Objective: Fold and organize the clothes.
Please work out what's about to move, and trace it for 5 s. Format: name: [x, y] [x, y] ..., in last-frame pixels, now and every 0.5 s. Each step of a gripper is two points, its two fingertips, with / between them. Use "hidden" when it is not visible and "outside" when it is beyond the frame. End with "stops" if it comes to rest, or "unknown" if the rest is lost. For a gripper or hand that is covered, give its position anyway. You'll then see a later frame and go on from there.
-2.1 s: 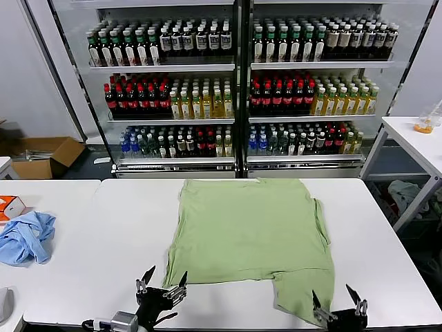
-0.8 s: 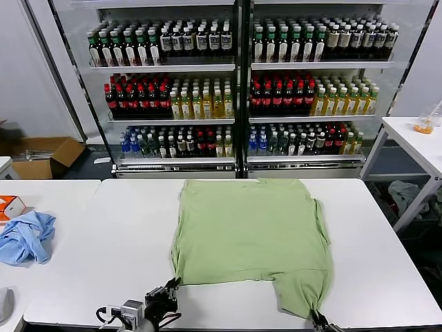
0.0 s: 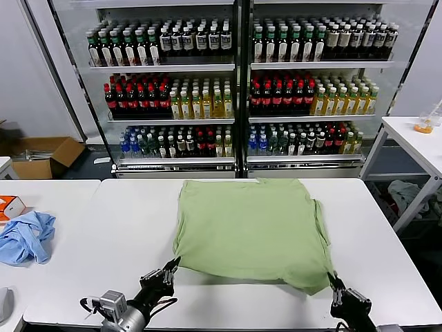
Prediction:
green polo shirt: [253, 232] [252, 223] [251, 216] [250, 215] [250, 215] [250, 215] [250, 215] [253, 219] [256, 239] [256, 246] [256, 251]
robot's left gripper: [180, 255]/[181, 255] [184, 237]/[185, 237] [185, 225]/[186, 225] [184, 221]/[188, 221] [171, 230]/[189, 231] [175, 235]/[189, 236] [185, 238]/[187, 238] [189, 245]/[190, 245] [182, 270]/[184, 270] [163, 287]/[170, 288] [142, 254]/[165, 256]
robot's right gripper: [331, 262]/[329, 263] [332, 229]/[330, 229] [323, 210]/[321, 210] [318, 208]/[309, 211] [341, 228]/[317, 232] [334, 242]/[315, 245] [322, 246]/[318, 246] [323, 257]/[321, 257] [335, 279]/[333, 279] [346, 273]/[333, 277] [338, 230]/[312, 236]

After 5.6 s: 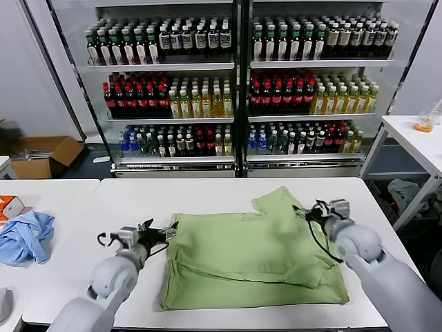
green polo shirt: [255, 257] [255, 257] [254, 256] [254, 255] [255, 254] [255, 255] [256, 262] [256, 268] [257, 272] stops
robot's left gripper: [157, 216]/[180, 218] [167, 209]/[189, 211] [173, 213]/[187, 215] [182, 216]/[184, 216] [185, 209]/[187, 209] [182, 211]/[183, 211] [182, 227]/[183, 227] [180, 250]/[181, 250] [172, 249]/[182, 250] [163, 258]/[188, 260] [172, 265]/[184, 266]
robot's right gripper: [312, 198]/[289, 202] [299, 194]/[278, 197] [290, 201]/[276, 203] [282, 204]/[279, 204] [285, 195]/[284, 195] [301, 195]/[299, 195] [318, 212]/[316, 212] [325, 239]/[323, 239] [330, 245]/[318, 246] [339, 244]/[313, 247] [341, 243]/[314, 246]

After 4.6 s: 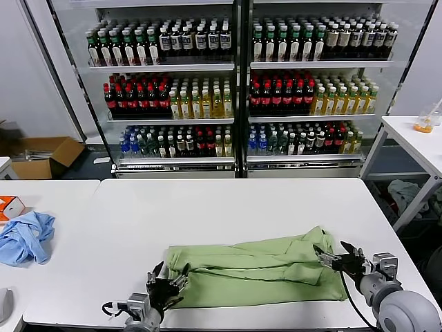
green polo shirt: [257, 272] [255, 272] [214, 269] [209, 266] [210, 264] [211, 264] [212, 266] [212, 266] [212, 266] [215, 266] [216, 266]
robot's left gripper: [165, 261]/[189, 263] [174, 266]/[182, 266] [138, 257]/[140, 257] [118, 230]/[120, 230] [191, 227]/[192, 226] [233, 237]/[237, 235] [217, 239]/[233, 235] [165, 246]/[188, 244] [170, 255]/[191, 252] [183, 255]/[189, 253] [188, 250]/[189, 249]
robot's right gripper: [340, 244]/[313, 247] [341, 241]/[314, 244] [344, 234]/[317, 237] [343, 231]/[316, 235] [341, 228]/[314, 232] [341, 224]/[315, 227] [341, 220]/[314, 223] [344, 221]/[317, 223] [348, 218]/[321, 221] stops

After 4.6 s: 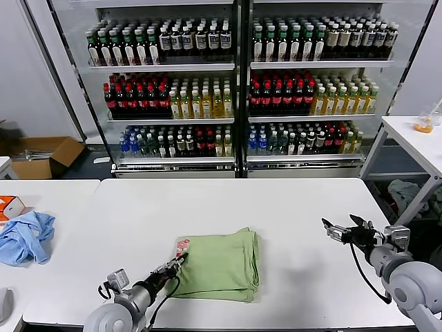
green polo shirt: [215, 266] [216, 266] [154, 246] [114, 233] [162, 241] [200, 243] [209, 245] [212, 243] [214, 241] [216, 239] [250, 225]
robot's left gripper: [184, 255]/[189, 252] [187, 249]/[188, 248] [123, 228]/[124, 227] [110, 208]/[112, 208] [190, 229]/[191, 229] [238, 228]/[241, 227] [240, 222]/[255, 221] [159, 218]/[182, 214] [125, 228]/[151, 222] [119, 232]/[145, 226] [124, 231]/[150, 225]
robot's right gripper: [349, 217]/[322, 220] [351, 218]/[323, 221] [347, 213]/[320, 216] [343, 212]/[316, 216] [344, 209]/[317, 213] [344, 209]/[316, 213] [329, 210]/[303, 213] [278, 223]/[254, 223] [245, 227]/[230, 225] [242, 222]/[240, 222] [274, 210]/[272, 211]

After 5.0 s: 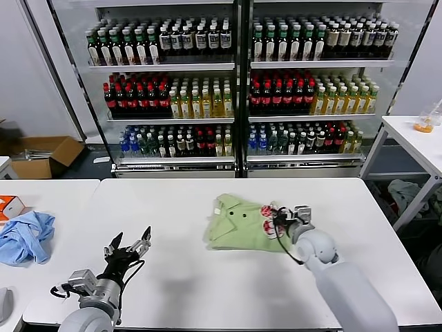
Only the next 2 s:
robot's left gripper: [124, 231]/[150, 225] [132, 230]/[158, 226] [139, 229]/[166, 227] stops
robot's right gripper: [274, 210]/[272, 211] [293, 195]/[283, 198] [327, 207]/[301, 211] [351, 225]/[321, 229] [359, 224]/[327, 229]

